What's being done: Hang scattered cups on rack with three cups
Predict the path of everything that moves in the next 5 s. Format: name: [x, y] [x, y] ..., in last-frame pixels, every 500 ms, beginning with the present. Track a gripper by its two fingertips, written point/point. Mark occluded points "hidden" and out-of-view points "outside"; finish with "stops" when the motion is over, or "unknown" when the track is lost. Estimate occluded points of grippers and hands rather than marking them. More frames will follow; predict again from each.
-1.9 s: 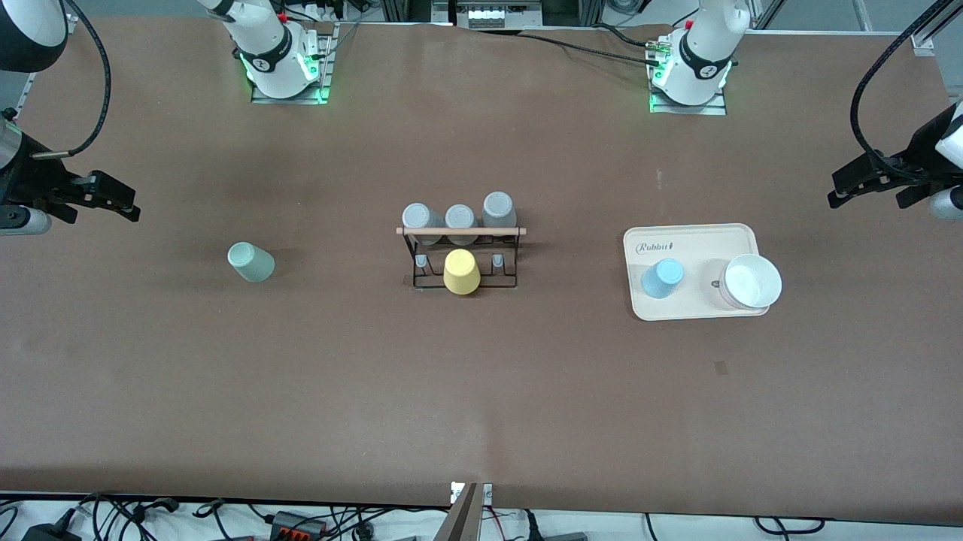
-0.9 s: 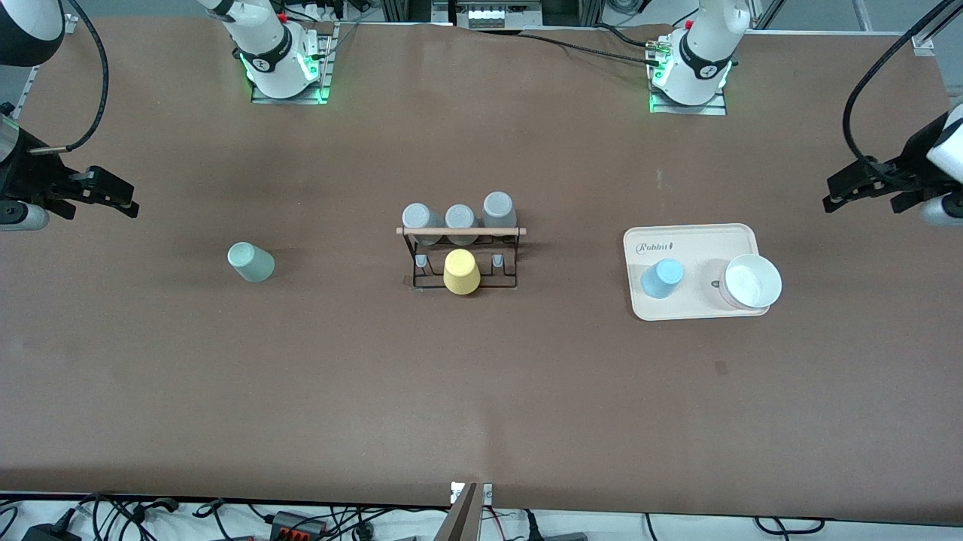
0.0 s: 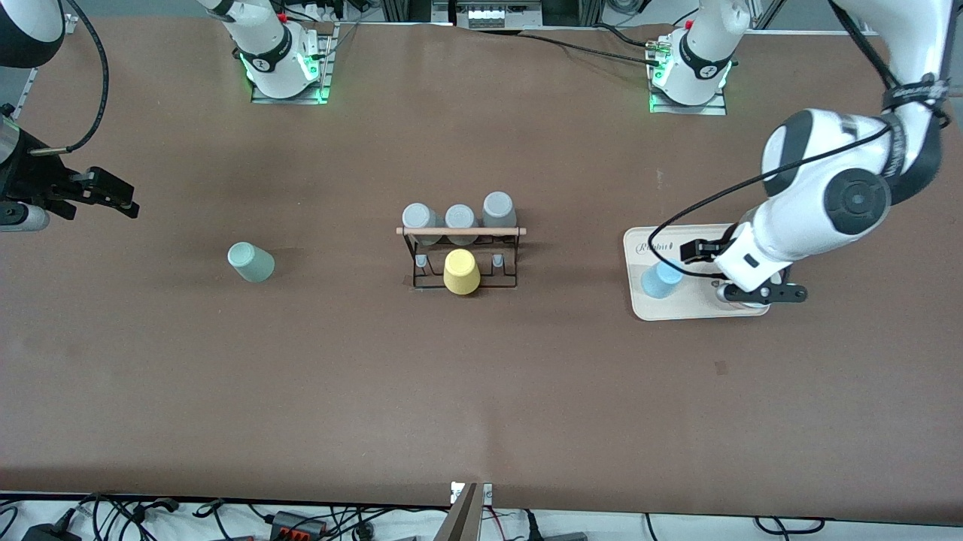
light blue cup: [662, 278] [662, 278] [662, 278] [661, 278] [637, 284] [613, 289] [569, 282] [525, 270] hidden hidden hidden
robot's left gripper: [688, 255]/[735, 254] [663, 259]/[704, 255] [651, 269]/[690, 263] [654, 270]/[682, 266] [658, 284]/[686, 280] [628, 287]/[659, 281] [549, 262]/[580, 256] [511, 258]/[542, 250] [492, 251]/[523, 243] stops

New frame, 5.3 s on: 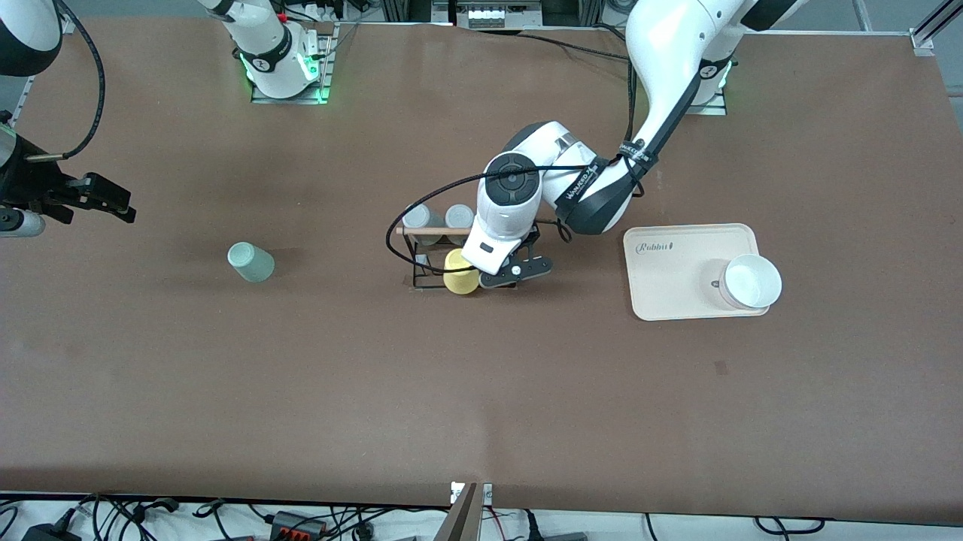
robot's left gripper: [485, 252]/[514, 244] [479, 255]/[516, 245] [497, 258]/[536, 247] [598, 260]/[630, 252] [719, 250]/[757, 247] [781, 230]/[830, 231] [806, 213]/[867, 215] [858, 192]/[927, 195] [843, 190]/[908, 194] [858, 189]/[925, 192] [845, 187]/[912, 190]
robot's right gripper: [73, 218]/[130, 218] [72, 218]/[130, 218] [73, 218]/[130, 218] [77, 221]/[134, 220] [74, 221]/[131, 220] [87, 226]/[143, 225] [107, 236]/[159, 236] [108, 237]/[161, 236] [146, 252]/[195, 250] [189, 266]/[234, 262] [213, 267]/[254, 265]

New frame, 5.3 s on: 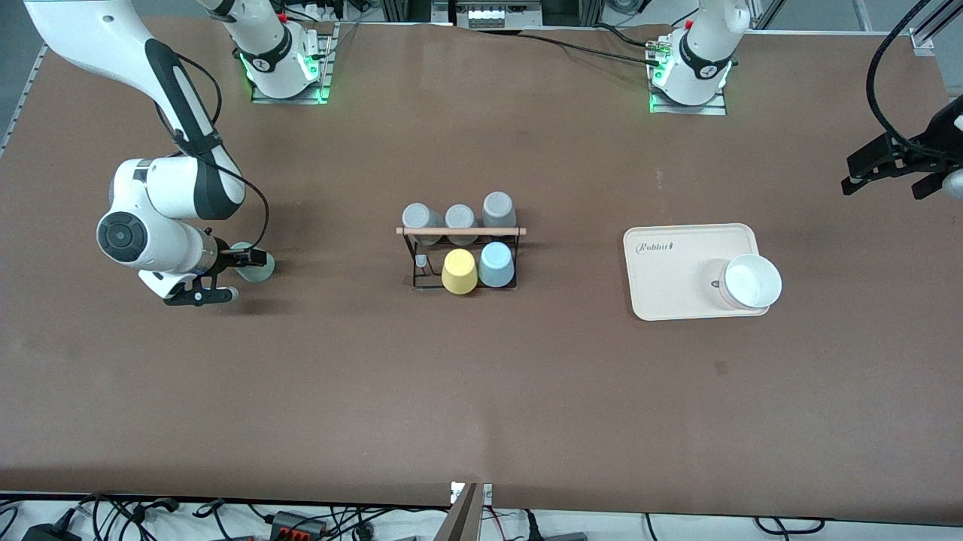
pale green cup: [251, 261] [251, 261] [250, 265] [270, 276] [349, 269] [378, 266] [408, 264] [423, 264] stops
robot's left gripper: [847, 188]/[913, 191] [857, 188]/[923, 190] [862, 188]/[928, 189] [863, 188]/[930, 189] [872, 189]/[939, 190] stops
robot's right gripper: [219, 264]/[259, 262] [222, 259]/[261, 257] [229, 260]/[257, 259] [245, 270]/[276, 265] [326, 255]/[359, 254] [376, 244]/[409, 247] [397, 244]/[429, 248] [400, 249]/[430, 254] [406, 253]/[436, 258] [385, 259]/[429, 268] [295, 272]/[345, 283]

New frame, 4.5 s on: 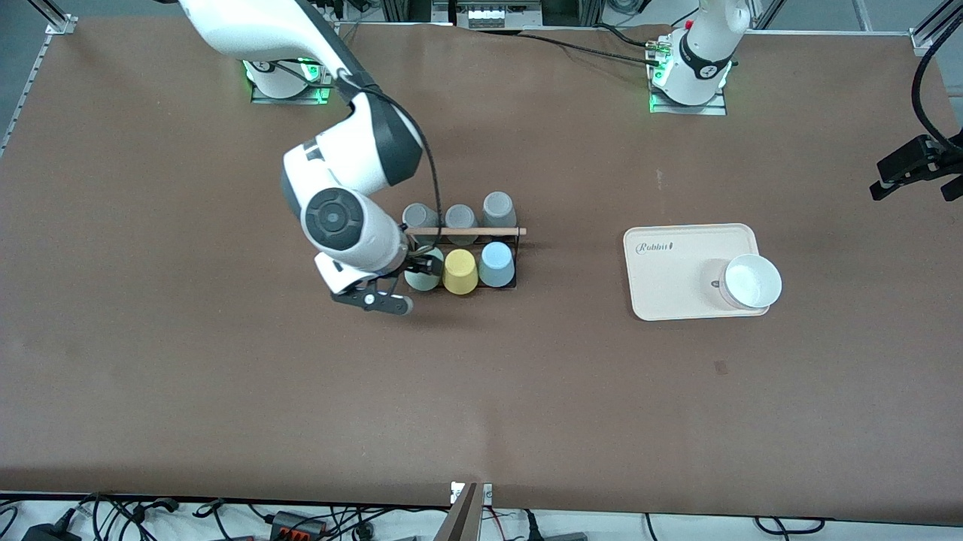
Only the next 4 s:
robot's left gripper: [876, 193]/[944, 193] [877, 193]/[944, 193] [878, 193]/[946, 193] [877, 192]/[945, 192] [878, 182]/[947, 181] stops
robot's right gripper: [383, 260]/[427, 269] [289, 273]/[339, 285] [170, 284]/[223, 295] [53, 267]/[111, 271] [32, 248]/[96, 251] [61, 225]/[121, 228] [66, 223]/[126, 225] stops

